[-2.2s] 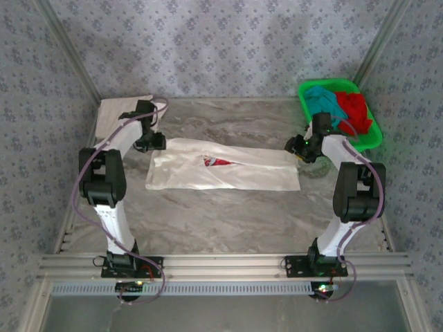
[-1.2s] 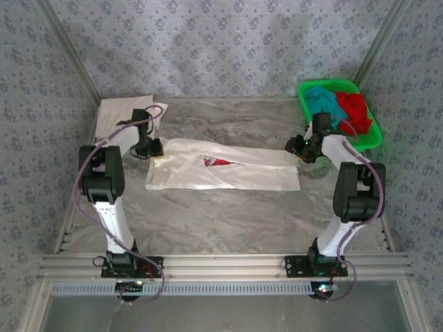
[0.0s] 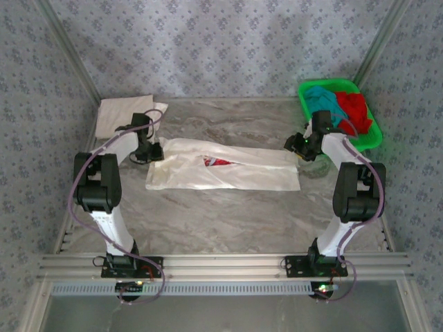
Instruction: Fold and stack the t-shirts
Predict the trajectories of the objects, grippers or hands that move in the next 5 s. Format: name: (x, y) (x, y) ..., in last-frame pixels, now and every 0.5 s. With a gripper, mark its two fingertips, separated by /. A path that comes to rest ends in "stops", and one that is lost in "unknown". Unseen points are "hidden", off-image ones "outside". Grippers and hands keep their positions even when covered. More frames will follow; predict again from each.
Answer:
robot's left gripper: (156, 160)/(160, 159) (159, 159)/(159, 159) (168, 158)/(168, 158) (189, 178)/(190, 178) (192, 171)/(202, 172) (159, 157)/(171, 155) (165, 154)/(168, 153) (167, 149)/(167, 149) stops
robot's right gripper: (287, 148)/(296, 154) (287, 149)/(296, 155) (287, 149)/(296, 155) (286, 149)/(296, 155) (286, 150)/(295, 156) (287, 149)/(296, 155) (296, 157)/(306, 165) (295, 154)/(297, 155) (293, 150)/(301, 158) (289, 151)/(294, 155) (295, 151)/(302, 157)

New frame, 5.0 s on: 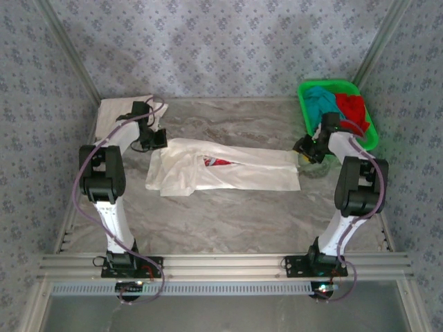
white t-shirt with red print: (218, 167) (218, 167) (218, 167) (218, 167) (223, 164) (228, 162) (228, 162) (226, 163) stops
robot's left gripper: (165, 146)/(165, 146) (156, 155)/(156, 155) (155, 155)/(155, 155) (157, 152)/(157, 152) (157, 147)/(157, 147) (157, 147)/(157, 147) (157, 147)/(157, 147) (157, 151)/(157, 151) (156, 152)/(156, 152) (156, 153)/(156, 153) (176, 154)/(181, 153)
robot's right gripper: (295, 151)/(303, 157) (286, 159)/(296, 166) (286, 159)/(293, 164) (287, 164)/(291, 166) (291, 157)/(292, 157) (293, 117)/(294, 117) (288, 119)/(289, 119) (292, 143)/(292, 143) (297, 145)/(297, 145) (294, 159)/(300, 164) (287, 140)/(287, 140)

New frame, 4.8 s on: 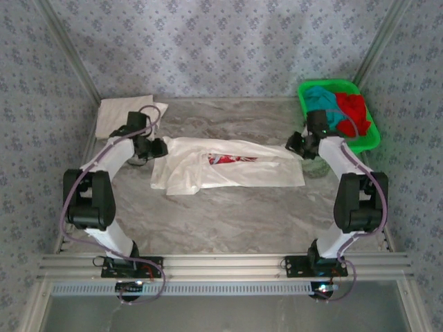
robot's left gripper: (159, 154)/(165, 152) (185, 164)/(188, 163) (192, 148)/(194, 147) (193, 123)/(199, 122) (202, 151)/(209, 150) (208, 148)/(213, 147) (209, 139)/(214, 139) (186, 155)/(197, 154) (189, 214)/(201, 211) (197, 228)/(208, 226) (205, 224)/(213, 222)
robot's right gripper: (290, 147)/(297, 151) (285, 157)/(285, 157) (283, 185)/(284, 186) (263, 176)/(266, 177) (245, 144)/(247, 145) (246, 153)/(247, 154) (251, 164)/(252, 165) (253, 155)/(261, 159) (248, 219)/(258, 223) (246, 231)/(257, 234) (246, 230)/(255, 234)

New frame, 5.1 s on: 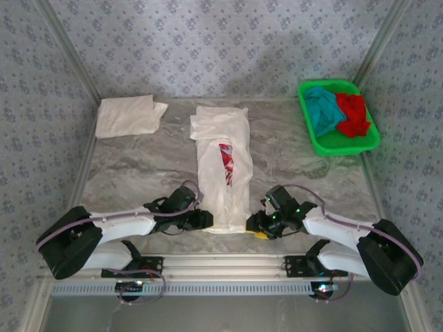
white t-shirt with red print: (224, 168) (224, 168) (224, 168) (223, 168) (223, 167) (222, 160) (221, 152) (221, 148) stops
robot's left gripper: (205, 224)/(213, 222) (204, 222)/(204, 222) (203, 221)/(203, 221) (203, 221)/(203, 221) (201, 219)/(201, 219) (199, 218)/(199, 218) (199, 163)/(199, 163) (201, 145)/(202, 145) (192, 130)/(204, 129) (211, 157)/(213, 157) (208, 167)/(210, 167)
robot's right gripper: (246, 230)/(255, 234) (241, 219)/(250, 223) (243, 221)/(251, 225) (241, 227)/(245, 228) (241, 214)/(241, 214) (247, 221)/(247, 221) (242, 168)/(243, 168) (242, 149)/(243, 149) (241, 127)/(248, 131) (224, 162)/(225, 162) (228, 171)/(229, 171)

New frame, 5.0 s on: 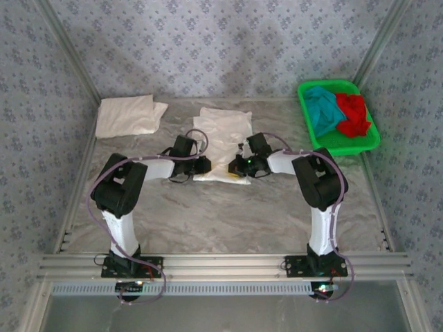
white t-shirt with red print: (222, 145) (222, 145) (222, 145) (222, 145) (221, 147) (219, 155) stops
robot's left gripper: (208, 167)/(210, 167) (211, 142)/(213, 142) (201, 130)/(205, 130) (202, 136)/(206, 136) (206, 169)/(209, 168) (203, 185)/(208, 184) (187, 199)/(197, 195) (195, 198)/(203, 194) (197, 194)/(205, 190) (200, 193)/(205, 191) (198, 189)/(198, 189)
robot's right gripper: (228, 171)/(229, 171) (238, 136)/(238, 136) (240, 126)/(241, 126) (238, 133)/(238, 133) (227, 173)/(227, 173) (234, 182)/(235, 182) (250, 186)/(257, 190) (250, 187)/(257, 192) (244, 189)/(251, 194) (241, 189)/(245, 191) (242, 189)/(243, 189)

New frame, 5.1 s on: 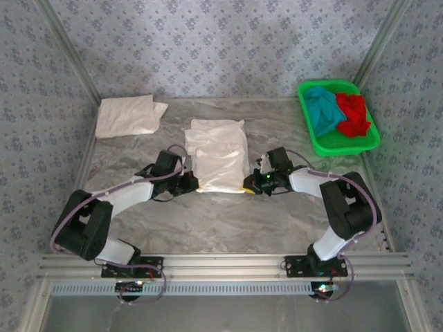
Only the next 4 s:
white t-shirt with red print: (219, 156) (218, 148) (218, 140) (216, 146) (214, 155) (210, 155) (204, 140) stops
robot's left gripper: (198, 186)/(198, 186) (194, 202)/(194, 202) (202, 143)/(202, 143) (199, 159)/(199, 159) (195, 155)/(195, 155) (192, 133)/(192, 133) (184, 125)/(189, 123) (182, 116)/(185, 115) (193, 134)/(195, 133)
robot's right gripper: (242, 188)/(242, 188) (237, 208)/(238, 208) (233, 150)/(234, 150) (237, 165)/(238, 165) (239, 160)/(240, 161) (239, 137)/(240, 137) (231, 112)/(234, 118) (227, 104)/(227, 104) (210, 139)/(210, 139)

